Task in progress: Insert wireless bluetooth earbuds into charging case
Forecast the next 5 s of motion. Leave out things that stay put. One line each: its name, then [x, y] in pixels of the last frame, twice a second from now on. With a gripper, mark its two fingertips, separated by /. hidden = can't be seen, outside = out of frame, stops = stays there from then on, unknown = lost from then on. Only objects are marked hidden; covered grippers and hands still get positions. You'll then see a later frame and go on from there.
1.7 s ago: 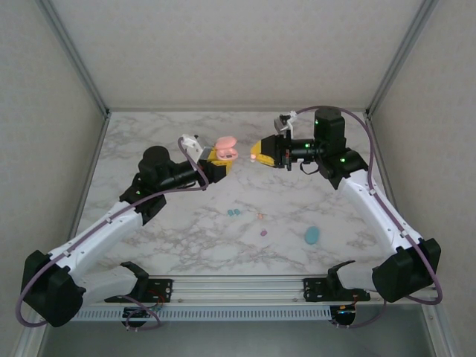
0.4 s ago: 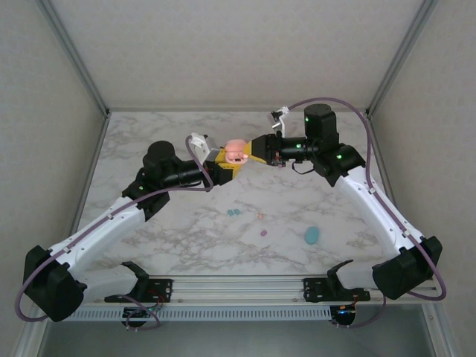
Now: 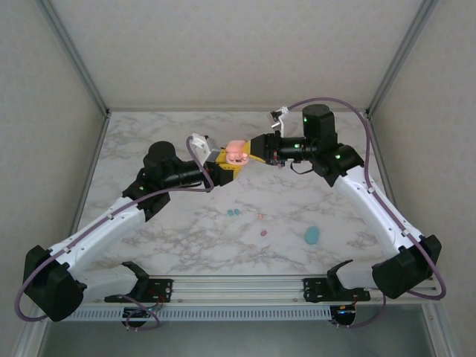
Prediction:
pink charging case: [237, 153] [237, 154] [238, 154] [235, 152] [229, 150] [222, 147] stops
pink earbud: [244, 156] [243, 157] [243, 158] [240, 157] [234, 154] [228, 152] stops
pink earbud: [260, 216] [260, 216] [260, 216] [260, 216] [260, 216] [260, 216] [258, 216] [256, 216] [252, 218] stops
robot's left gripper: [237, 157]/[241, 167] [238, 158]/[242, 168] [238, 158]/[242, 168] [237, 156]/[241, 165] [229, 154]/[234, 163] [220, 150]/[226, 160] stops
robot's right gripper: [243, 148]/[245, 150] [243, 149]/[246, 151] [245, 149]/[248, 151] [250, 146]/[256, 149] [277, 171]/[287, 175] [261, 210]/[271, 211] [255, 216]/[264, 217] [249, 209]/[256, 210] [247, 211]/[254, 211] stops

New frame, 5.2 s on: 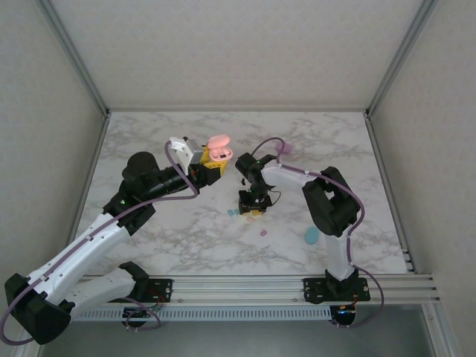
pink earbud: [250, 219] [247, 225] [247, 225] [246, 226] [248, 232] [249, 237] [249, 237] [247, 237] [244, 236] [242, 234] [239, 233]
robot's right gripper: [244, 213]/[252, 212] [236, 221]/[243, 220] [237, 211]/[245, 210] [241, 219]/[250, 222] [240, 222]/[249, 224] [241, 225]/[251, 227] [244, 235]/[256, 238] [238, 233]/[248, 236] [237, 231]/[246, 233] [235, 228]/[243, 229] [233, 227]/[241, 228]

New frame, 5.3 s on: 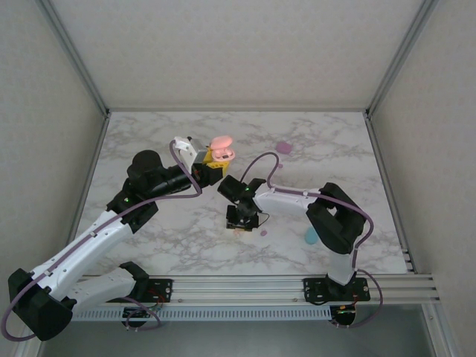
pink charging case: [222, 149] [222, 149] [222, 149] [222, 149] [230, 154] [239, 158] stops
pink earbud: [228, 153] [228, 153] [228, 153] [228, 153] [236, 158] [244, 164] hidden hidden hidden hidden hidden
pink earbud: [237, 232] [237, 233] [237, 233] [251, 215] [250, 189] [244, 166] [239, 164] stops
robot's left gripper: [222, 153]/[228, 163] [222, 153]/[228, 162] [222, 153]/[228, 162] [221, 153]/[227, 162] [227, 154]/[233, 163] [240, 163]/[244, 172] stops
robot's right gripper: [231, 226]/[239, 227] [231, 228]/[238, 229] [233, 228]/[239, 228] [242, 219]/[246, 219] [262, 164]/[265, 165] [242, 157]/[244, 158] [237, 156]/[240, 157] stops

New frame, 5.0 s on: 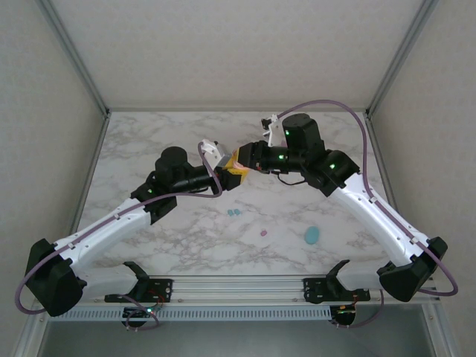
pink charging case: [242, 159] [242, 158] [242, 156] [244, 158] [243, 160] [242, 160] [240, 155] [242, 155] [242, 158] [248, 155] [237, 167]
robot's left gripper: [243, 162]/[247, 171] [242, 161]/[247, 170] [242, 160]/[247, 169] [243, 162]/[247, 172] [242, 163]/[246, 172] [242, 160]/[246, 169] [242, 154]/[247, 164] [243, 153]/[248, 164] [242, 156]/[248, 168] [230, 158]/[238, 171] [191, 146]/[208, 157]
robot's right gripper: [235, 154]/[240, 156] [237, 153]/[243, 155] [239, 150]/[246, 152] [257, 133]/[266, 135] [240, 141]/[251, 143] [244, 153]/[253, 160] [239, 151]/[241, 156] [242, 150]/[244, 154] [244, 152]/[245, 156] [250, 149]/[252, 153] [235, 161]/[238, 165]

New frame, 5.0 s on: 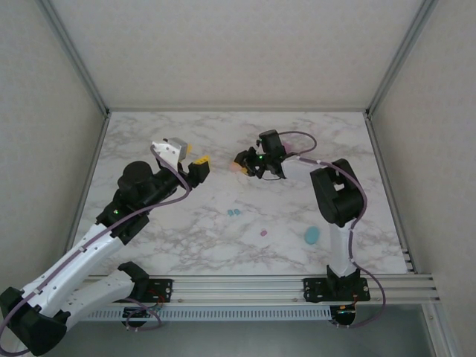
robot's left gripper: [191, 146]/[208, 157] [189, 148]/[207, 158] [192, 149]/[209, 159] [193, 147]/[212, 158] [197, 149]/[215, 160] [198, 148]/[216, 160] [199, 149]/[217, 161] [199, 149]/[217, 161] [199, 149]/[217, 161] [193, 141]/[212, 145] [222, 140]/[235, 141]
robot's right gripper: [235, 161]/[238, 165] [235, 164]/[238, 168] [243, 166]/[254, 173] [283, 133]/[296, 136] [280, 133]/[292, 135] [277, 140]/[289, 142] [277, 149]/[290, 148] [276, 152]/[287, 148] [278, 152]/[285, 149] [268, 139]/[276, 135] [252, 160]/[258, 150]

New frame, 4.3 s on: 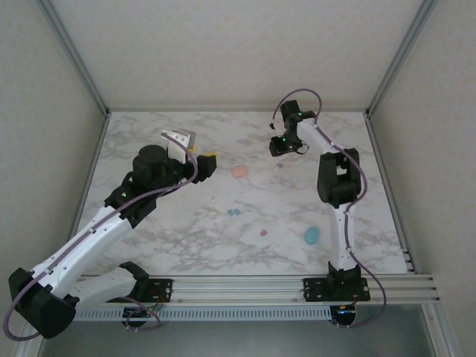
purple charging case: hidden hidden [254, 153] [255, 153] [256, 153] [257, 152] [257, 150] [249, 155] [243, 165] stops
robot's left gripper: [196, 146]/[215, 155] [208, 139]/[224, 140] [238, 143]/[250, 145] [248, 151]/[251, 151] [252, 149]/[254, 149] [252, 148]/[253, 147] [251, 146]/[253, 145] [222, 148]/[233, 161] [233, 164]/[238, 184] [241, 165]/[243, 182] [242, 162]/[244, 176]
robot's right gripper: [275, 151]/[282, 148] [255, 150]/[262, 142] [250, 159]/[256, 150] [249, 161]/[256, 151] [265, 162]/[277, 145] [257, 161]/[265, 144] [257, 157]/[263, 145] [253, 160]/[256, 150] [248, 174]/[249, 165] stops

